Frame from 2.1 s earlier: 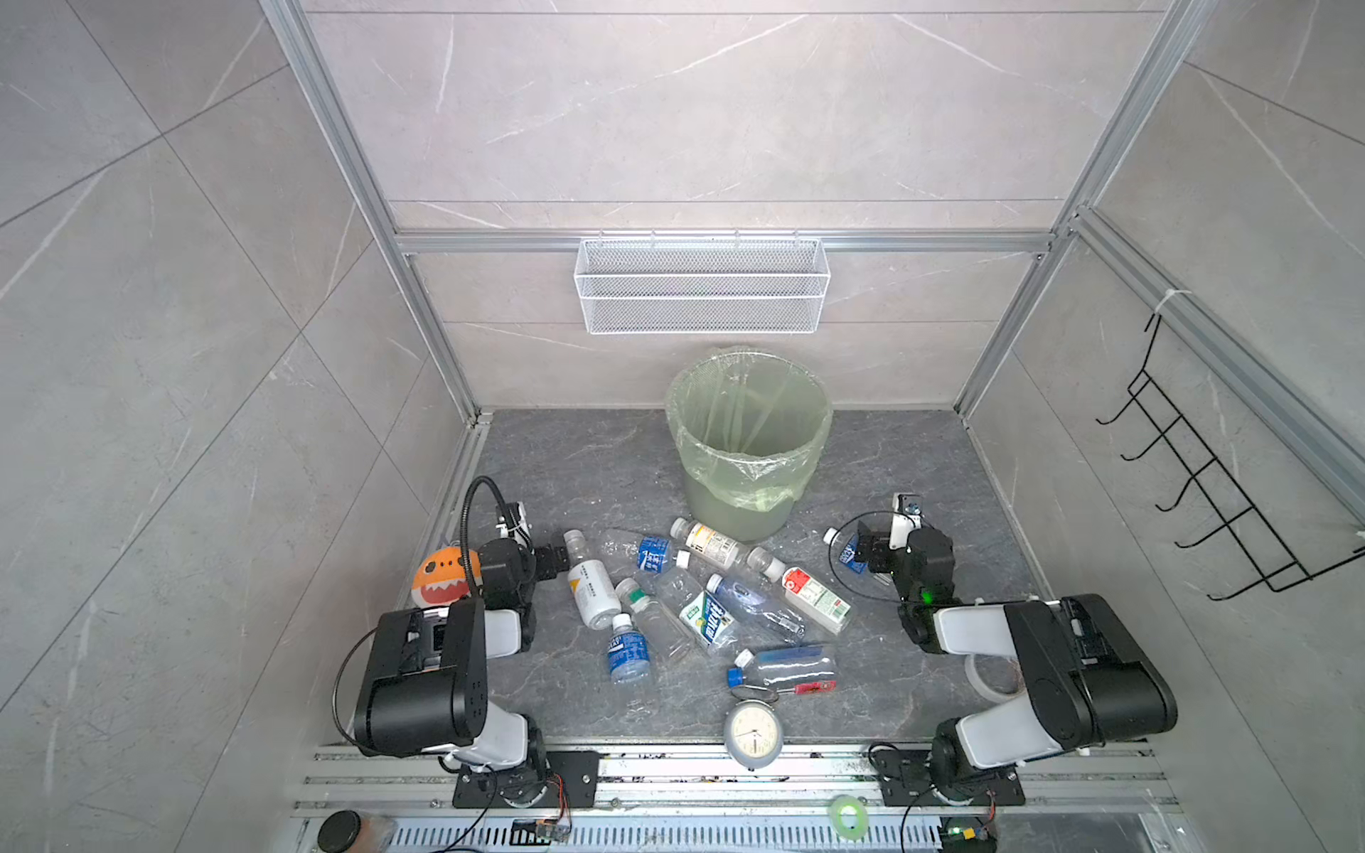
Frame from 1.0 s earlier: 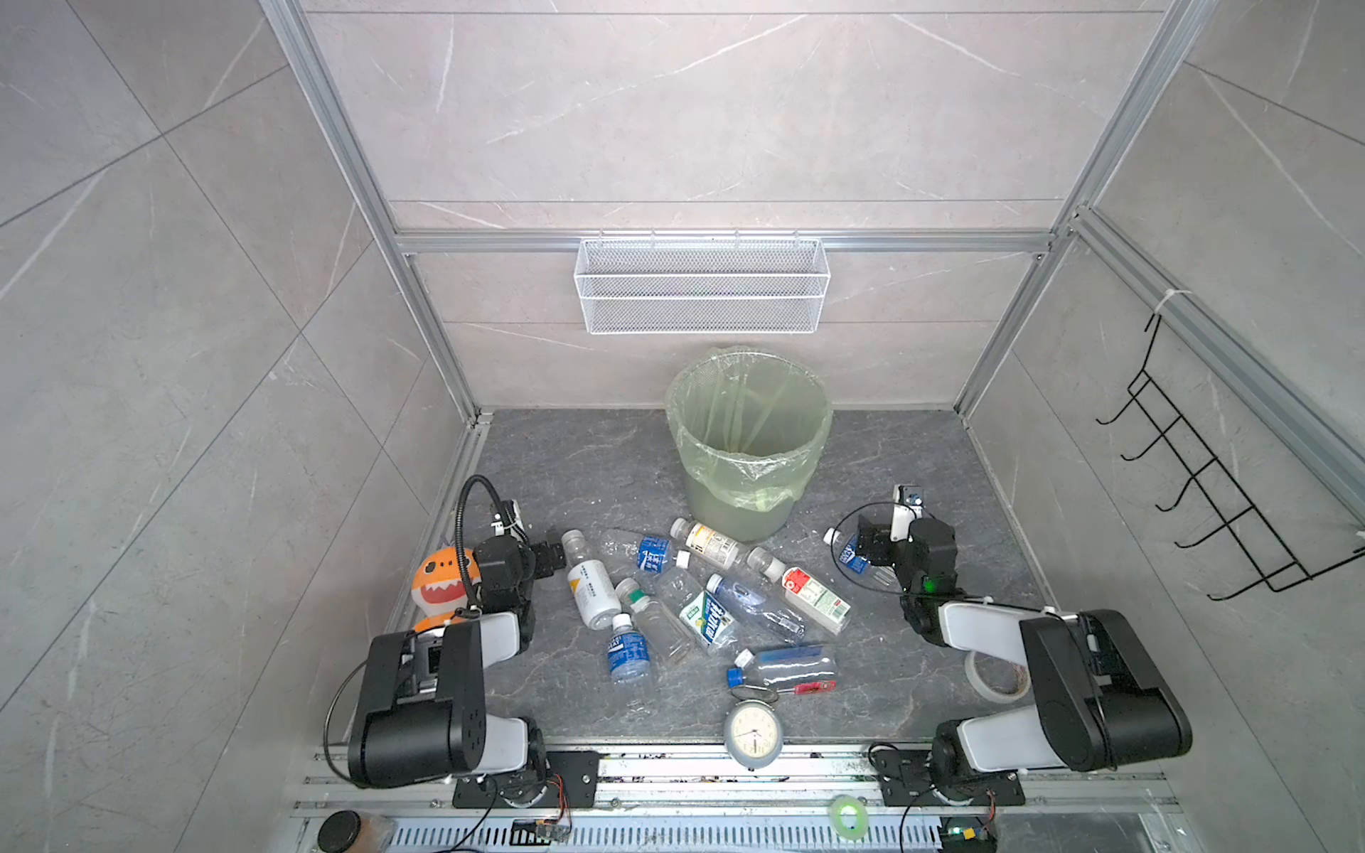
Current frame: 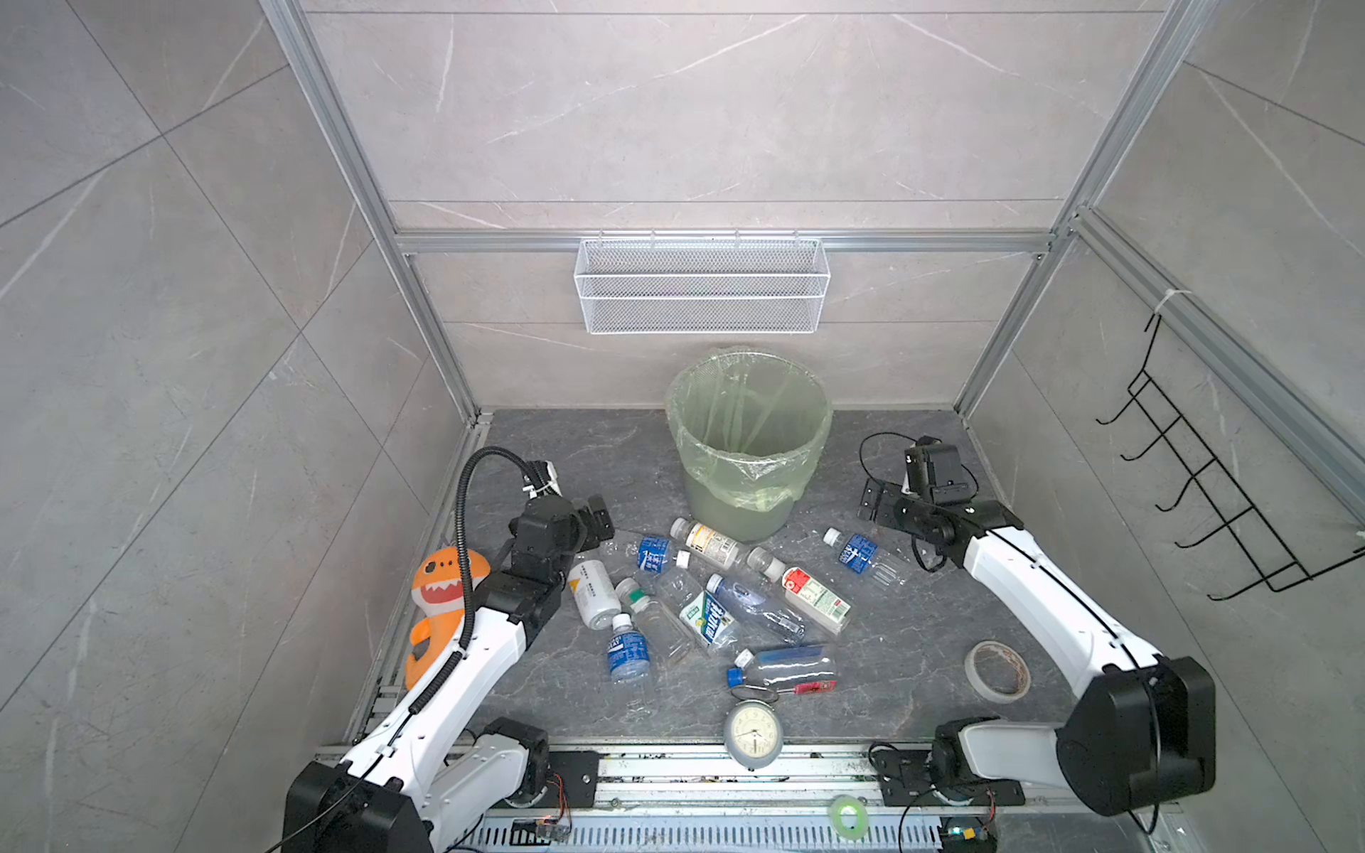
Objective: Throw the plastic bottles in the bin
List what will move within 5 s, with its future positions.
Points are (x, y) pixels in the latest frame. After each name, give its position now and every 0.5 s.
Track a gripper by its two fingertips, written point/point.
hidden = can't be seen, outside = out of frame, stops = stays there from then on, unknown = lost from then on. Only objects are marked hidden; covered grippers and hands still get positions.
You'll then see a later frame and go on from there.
small blue-label water bottle: (868, 559) (868, 559) (868, 559) (868, 559) (868, 559) (868, 556) (869, 549) (870, 543) (870, 508) (857, 427) hidden
left gripper: (612, 533)/(599, 503) (611, 551)/(600, 520) (610, 569)/(601, 536) (611, 581)/(602, 546) (612, 582)/(603, 546) (615, 583)/(606, 548) (618, 585)/(610, 551) (622, 588)/(614, 554) stops
right gripper: (860, 512)/(868, 482) (851, 531)/(857, 501) (841, 551)/(845, 520) (837, 564)/(840, 532) (838, 567)/(844, 533) (833, 567)/(840, 536) (841, 568)/(856, 543) (849, 569)/(871, 549) (845, 542)/(879, 531) (826, 459)/(869, 453) (778, 399)/(803, 380)

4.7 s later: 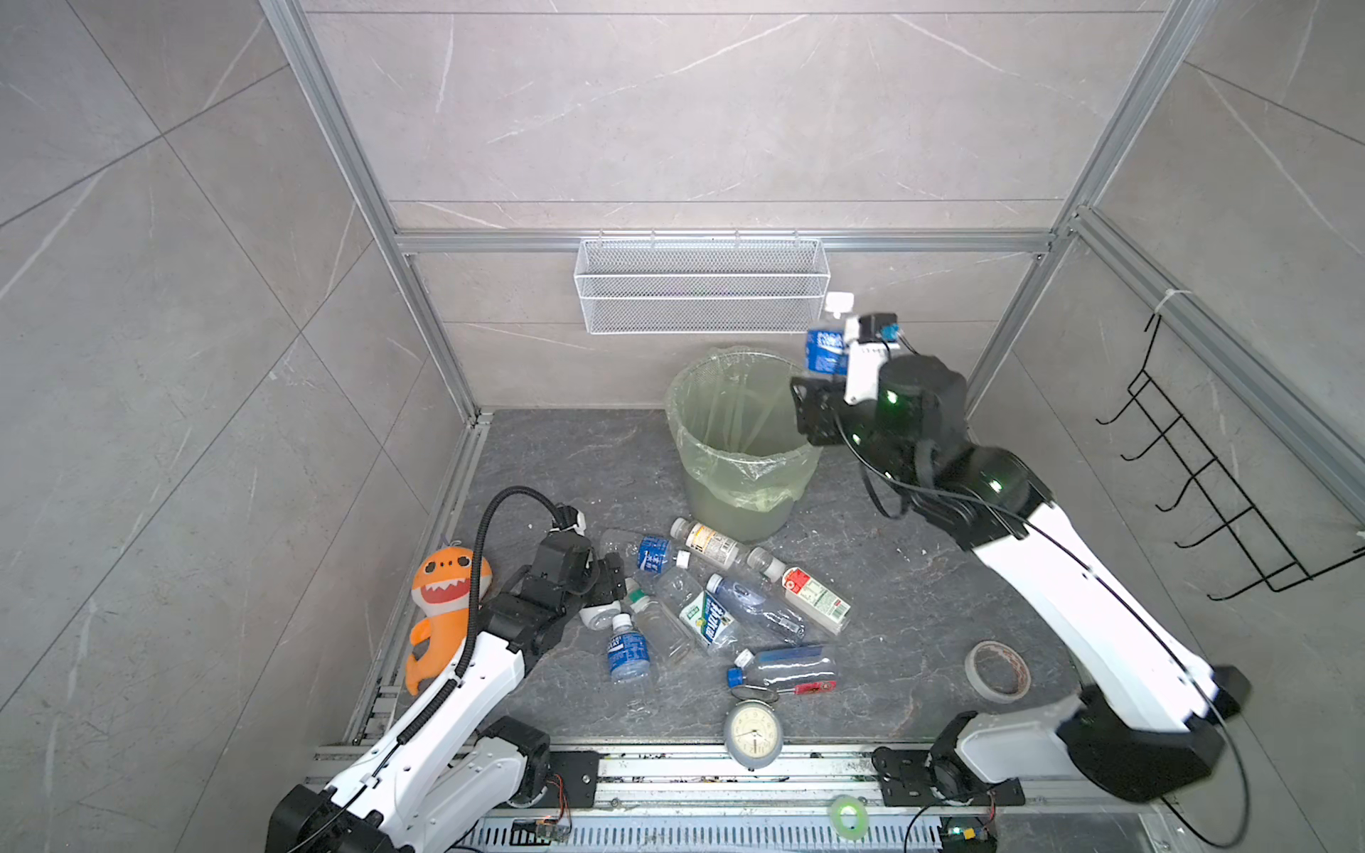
left gripper: (625, 593)/(618, 559) (621, 597)/(615, 562) (621, 598)/(614, 564) (621, 599)/(614, 565) (618, 600)/(610, 567) (616, 601)/(604, 570) (611, 593)/(582, 578) (608, 588)/(568, 583) (608, 585)/(567, 584) (604, 575)/(564, 581) (611, 570)/(571, 576)
right gripper: (796, 401)/(840, 397) (764, 397)/(771, 365) (780, 453)/(777, 417) (800, 523)/(791, 489) (798, 558)/(791, 524) (795, 591)/(791, 557) stops

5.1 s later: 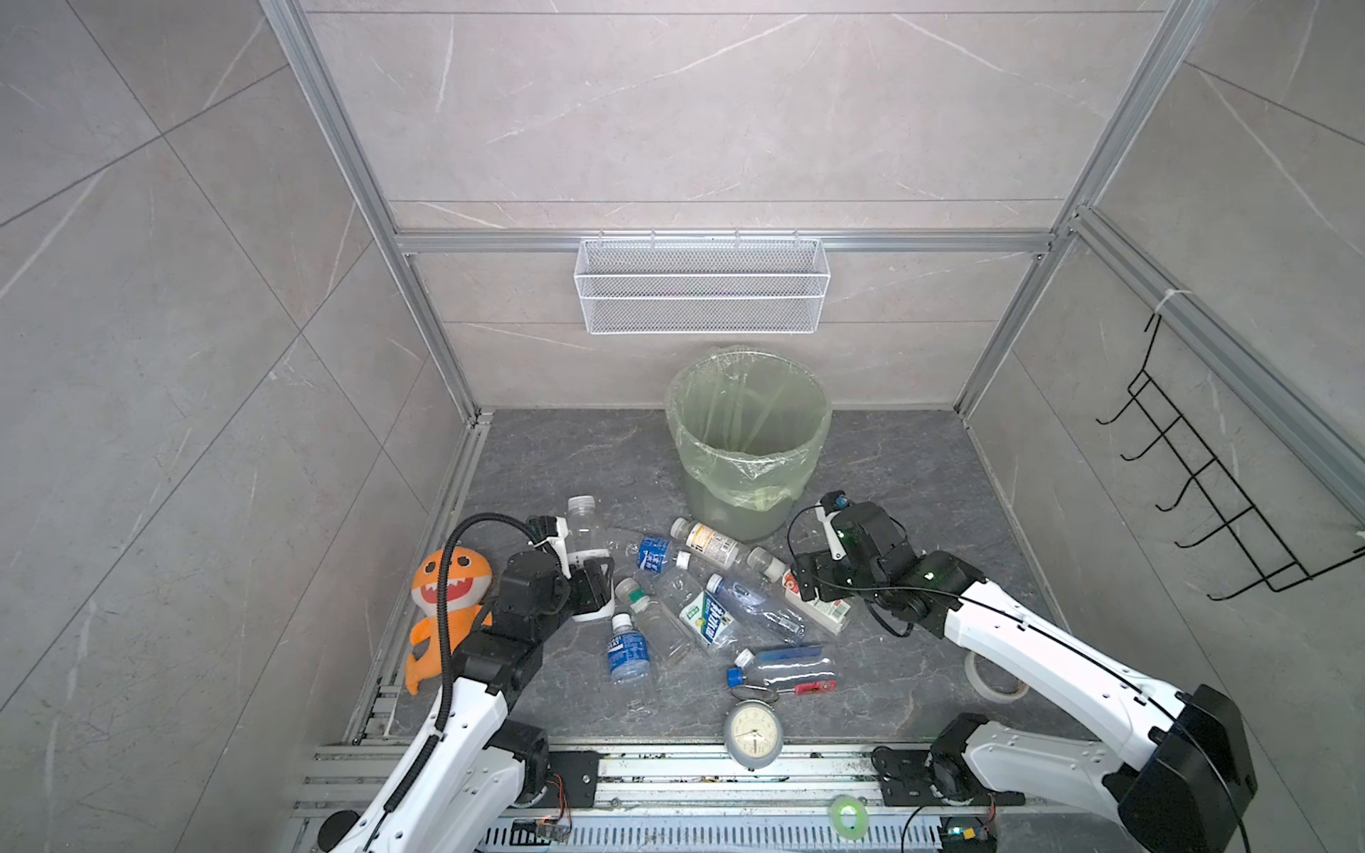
white-label bottle with yellow mark: (589, 561) (606, 542) (655, 416) hidden hidden hidden hidden hidden hidden hidden hidden
left gripper: (612, 569)/(572, 576) (633, 546)/(589, 559) (680, 426)/(636, 429) (695, 411)/(659, 413) (710, 395)/(682, 397) (663, 490)/(646, 478) (651, 550)/(638, 529) (646, 568)/(636, 543) (644, 583)/(636, 553) stops

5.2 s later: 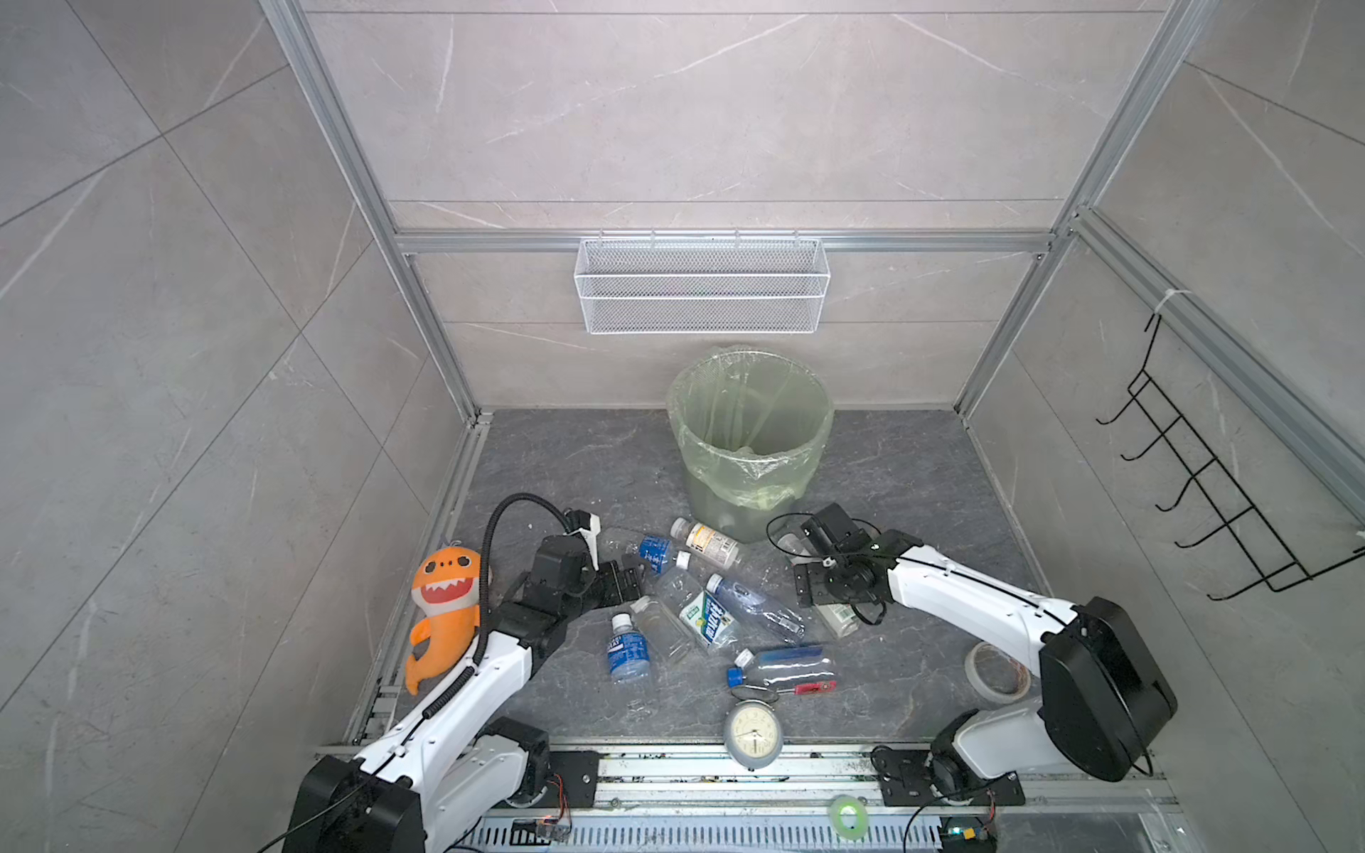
red-and-white-label bottle: (821, 589) (823, 591) (821, 591) (827, 583) (840, 567) (854, 521) (836, 461) (749, 400) (740, 450) stops
left gripper: (644, 589)/(636, 557) (644, 591)/(636, 559) (645, 593)/(637, 561) (646, 593)/(638, 560) (646, 593)/(638, 559) (647, 590)/(639, 557) (648, 588)/(640, 556) (648, 587)/(640, 555) (648, 589)/(640, 557) (649, 594)/(641, 563) (650, 611)/(644, 584)
right gripper: (802, 603)/(806, 567) (802, 608)/(811, 572) (801, 610)/(827, 585) (809, 605)/(841, 587) (825, 595)/(855, 580) (834, 556)/(871, 548) (820, 490)/(852, 478) (762, 384)/(764, 343) (785, 417)/(783, 377) (799, 486)/(794, 448) (811, 545)/(802, 509)

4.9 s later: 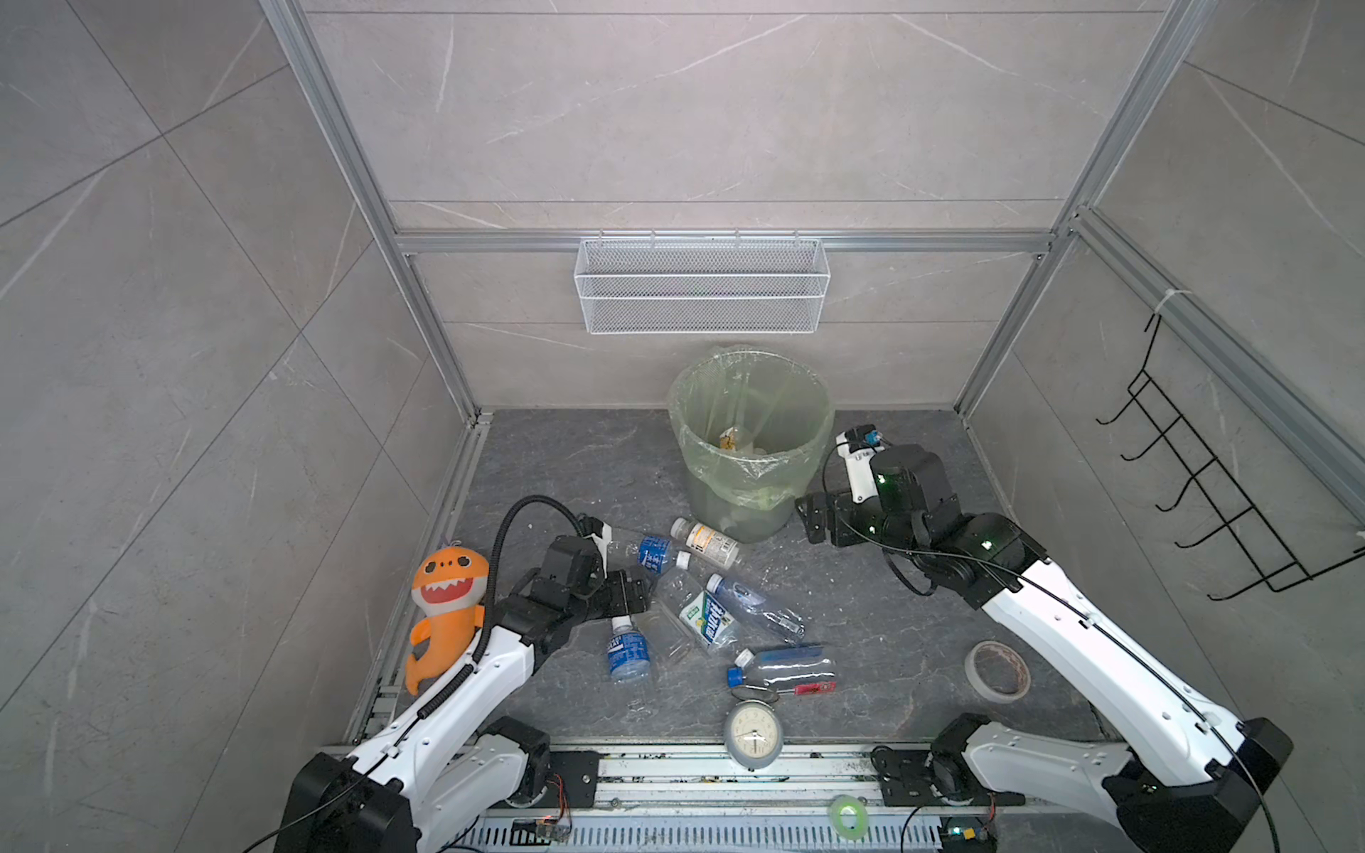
blue-label bottle with white cap: (629, 661) (629, 661) (629, 661) (629, 661) (629, 661) (627, 659) (627, 631) (627, 597) (641, 539) (704, 382) hidden
left gripper: (651, 603)/(644, 576) (648, 633)/(644, 606) (657, 664)/(646, 638) (656, 675)/(633, 656) (652, 680)/(618, 670) (649, 675)/(611, 670) (648, 646)/(609, 643) (647, 611)/(608, 610) (662, 552)/(622, 553) (732, 382)/(686, 388) (716, 370)/(685, 374)
right gripper: (808, 537)/(800, 501) (817, 567)/(808, 529) (817, 576)/(808, 538) (817, 580)/(808, 541) stops

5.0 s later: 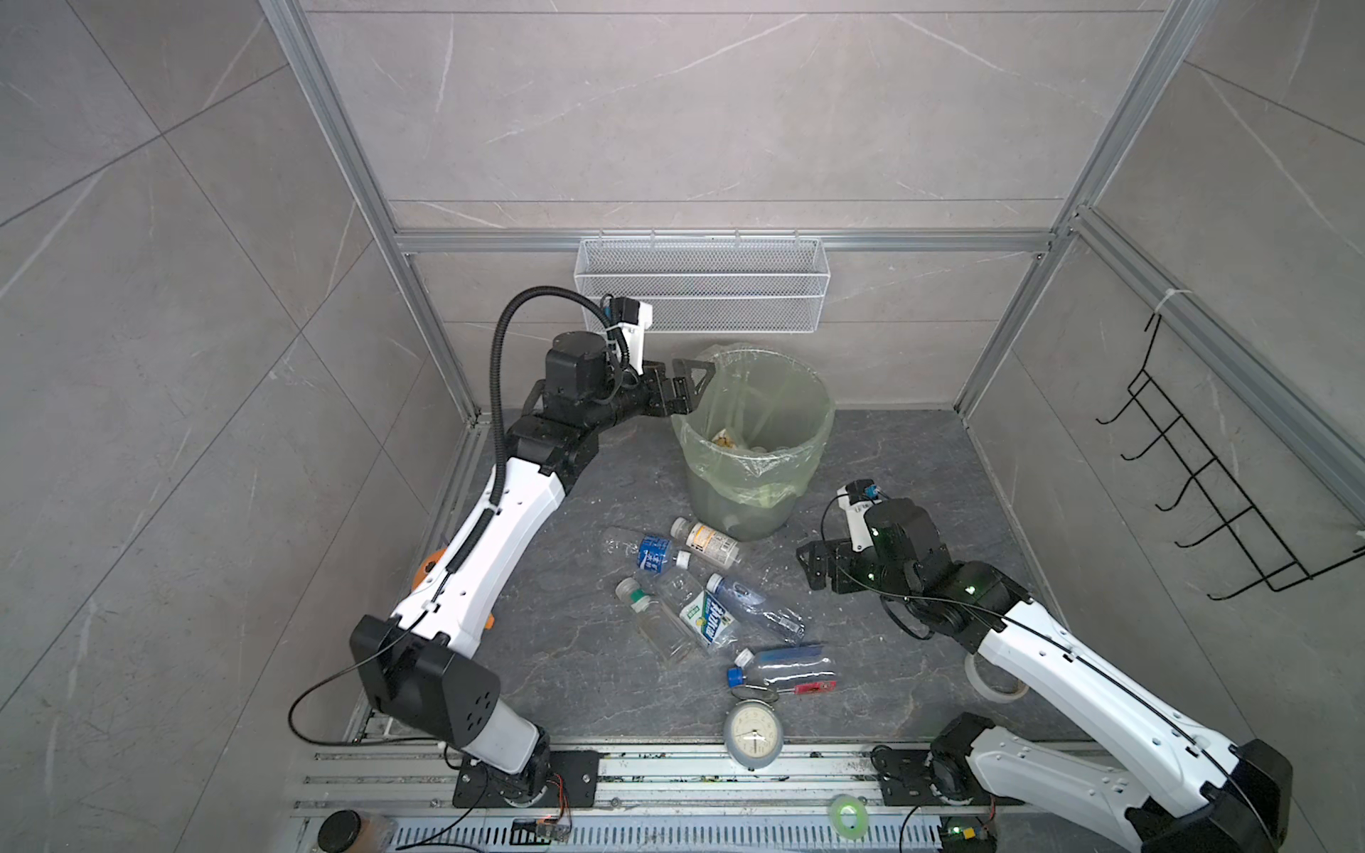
clear blue-tinted bottle: (761, 610) (761, 610) (761, 610) (761, 610) (761, 610) (761, 609) (759, 603) (757, 596) (779, 591) (807, 578) (825, 543)
left gripper: (714, 369)/(685, 373) (659, 454)/(644, 441) (661, 505)/(646, 493) (657, 545)/(642, 528) (653, 562)/(640, 540) stops
right gripper: (813, 586)/(802, 548) (798, 614)/(783, 578) (783, 635)/(768, 603) (765, 631)/(750, 599) (756, 634)/(747, 599) (753, 635)/(751, 599) (753, 630)/(758, 597) (753, 625)/(765, 595) (777, 625)/(795, 599) (795, 606)/(828, 590) (811, 570)/(848, 557)

